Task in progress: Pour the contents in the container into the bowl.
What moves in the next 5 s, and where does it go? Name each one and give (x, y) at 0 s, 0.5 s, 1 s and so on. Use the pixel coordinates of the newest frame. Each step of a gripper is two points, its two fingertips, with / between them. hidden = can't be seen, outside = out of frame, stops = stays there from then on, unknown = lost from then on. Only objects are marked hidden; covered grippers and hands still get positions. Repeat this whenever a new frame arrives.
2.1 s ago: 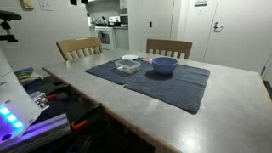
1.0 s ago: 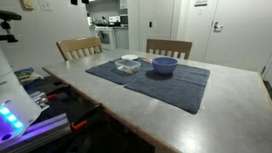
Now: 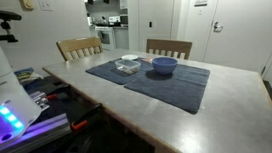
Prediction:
gripper: (107, 3)/(92, 4) (110, 13)/(95, 11) (112, 16)/(97, 15) (117, 18)/(103, 17) (122, 27)/(110, 25) (126, 36)/(114, 32) (129, 42)/(117, 38) (124, 45)/(114, 41) (120, 47)/(111, 44) (116, 51)/(108, 48) (115, 57)/(108, 55)

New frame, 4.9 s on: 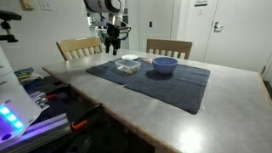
gripper: (115, 55)/(108, 53) (117, 57)/(109, 56) (115, 57)/(106, 56) (117, 57)/(108, 57) (119, 62)/(111, 61) (120, 62)/(113, 61) (120, 63)/(113, 61) (124, 63)/(117, 62) (128, 62)/(121, 60) stops

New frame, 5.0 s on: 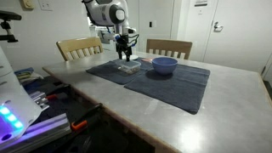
clear plastic container: (128, 67) (128, 67) (128, 67) (128, 67) (128, 66) (126, 66) (125, 64) (126, 59) (130, 53) (136, 47) (142, 43)
small brown food piece: (132, 71) (132, 71) (132, 71) (132, 70) (132, 70) (130, 70) (129, 69) (130, 64) (134, 58) (140, 51) (146, 47)
gripper: (128, 61)/(121, 59) (127, 62)/(119, 60) (125, 65)/(119, 63) (123, 66)/(121, 65) (124, 63)/(123, 63) (122, 64)/(122, 64) (121, 62)/(121, 62) (122, 59)/(122, 59) (125, 54)/(124, 54) (131, 47)/(131, 47) (137, 43)/(136, 43)

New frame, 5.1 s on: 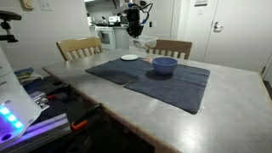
clear plastic container: (143, 43) (143, 42) (144, 41) (150, 41) (153, 40) (153, 39) (155, 40) (155, 43) (153, 45) stops
small brown food piece: (147, 46) (147, 46) (149, 45) (153, 46) (155, 46) (156, 45) (158, 46) (158, 47) (156, 48) stops
gripper: (137, 43)/(136, 43) (137, 43)/(136, 43) (138, 42)/(137, 42) (144, 39)/(143, 39) (144, 37)/(144, 37) (145, 35)/(144, 35) (146, 36)/(145, 36) (147, 38)/(146, 37) (144, 39)/(143, 38) (143, 40)/(142, 40) (145, 36)/(144, 35)

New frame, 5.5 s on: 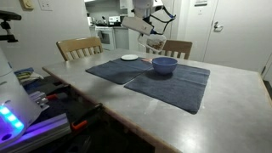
small brown food piece: (156, 47) (154, 46) (153, 46) (152, 47) (150, 48) stops
gripper: (142, 36)/(141, 35) (141, 37)/(140, 37) (142, 34)/(141, 34) (141, 30)/(139, 29) (137, 33)/(136, 33) (135, 37)/(134, 37) stops

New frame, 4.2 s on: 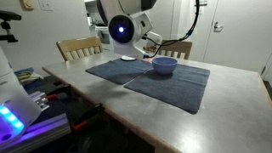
clear plastic container: (149, 42) (148, 42) (148, 42) (148, 42) (148, 42) (148, 42) (148, 42) (146, 42) (143, 42) stops
small brown food piece: (150, 49) (150, 49) (150, 49) (150, 49) (150, 49) (150, 49) (149, 50) (147, 60) (144, 78) (144, 83) (144, 83)

